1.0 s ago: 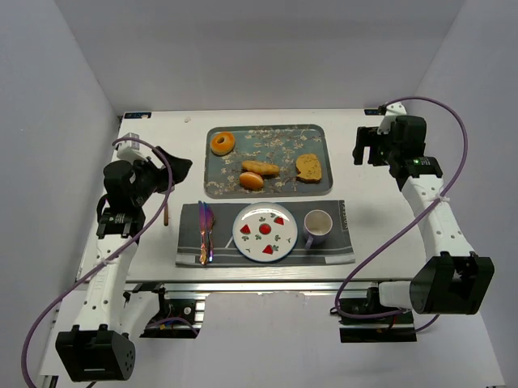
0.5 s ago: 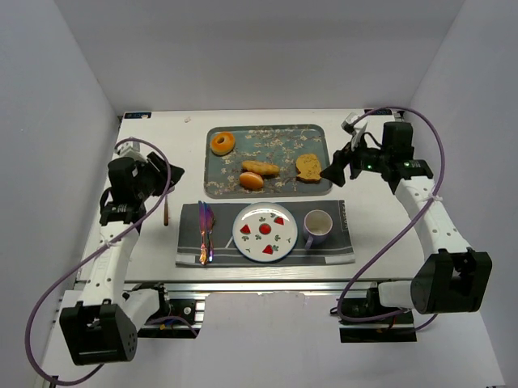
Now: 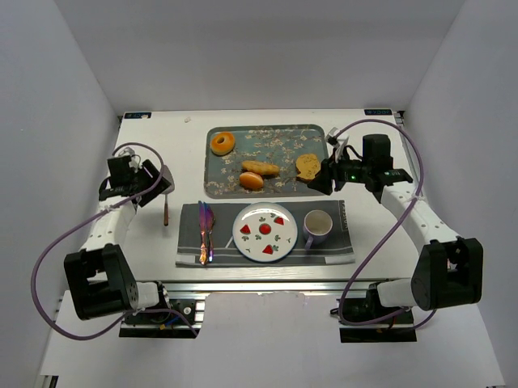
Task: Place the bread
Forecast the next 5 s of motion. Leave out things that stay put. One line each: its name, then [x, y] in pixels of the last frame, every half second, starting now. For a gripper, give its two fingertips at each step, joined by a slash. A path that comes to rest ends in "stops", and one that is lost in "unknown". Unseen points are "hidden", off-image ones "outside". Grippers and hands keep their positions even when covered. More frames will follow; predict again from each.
metal cake server with wooden handle: [166, 192] [166, 192] [166, 192] [167, 192] [168, 180] [212, 158] [229, 148] [236, 157] [233, 159] [218, 155] [215, 155]
robot's left gripper: [156, 194]/[169, 184] [160, 216]/[174, 208] [170, 212]/[176, 208] [173, 212]/[176, 210] [174, 204]/[176, 202] [220, 174]/[222, 173] [232, 164]/[233, 162] [237, 174]/[238, 172] [234, 177]/[235, 176] [222, 178]/[224, 177] [219, 179]/[220, 178]

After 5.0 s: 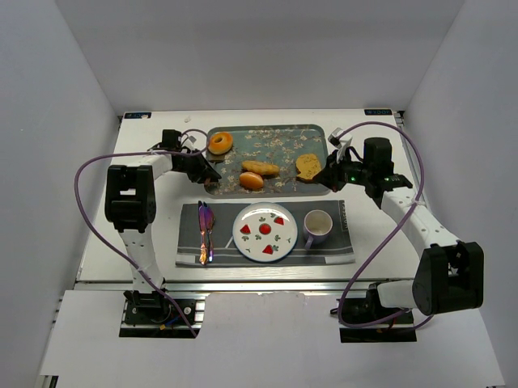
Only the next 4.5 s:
ring-shaped bagel: [220, 143] [222, 141] [239, 155] [254, 194] [256, 221] stops
metal cake server with wooden handle: [215, 155] [216, 155] [228, 175] [238, 215] [236, 235] [217, 220] [194, 198] [170, 183] [166, 186] [166, 188]
robot's left gripper: [219, 179]/[220, 178] [218, 183]/[219, 182] [227, 199]/[228, 198] [235, 242]/[237, 241] [227, 262]/[229, 262] [208, 249]/[211, 250] [188, 215]/[190, 213] [175, 205]/[177, 204] [171, 209]/[173, 208] [157, 211]/[172, 201]
robot's right gripper: [314, 177]/[314, 177] [314, 177]/[314, 177] [314, 179]/[314, 179] [316, 179]/[316, 179] [316, 180]/[316, 180] [316, 179]/[316, 179] [317, 179]/[317, 179] [317, 181]/[317, 181] [318, 181]/[318, 181] [311, 193]/[325, 176]

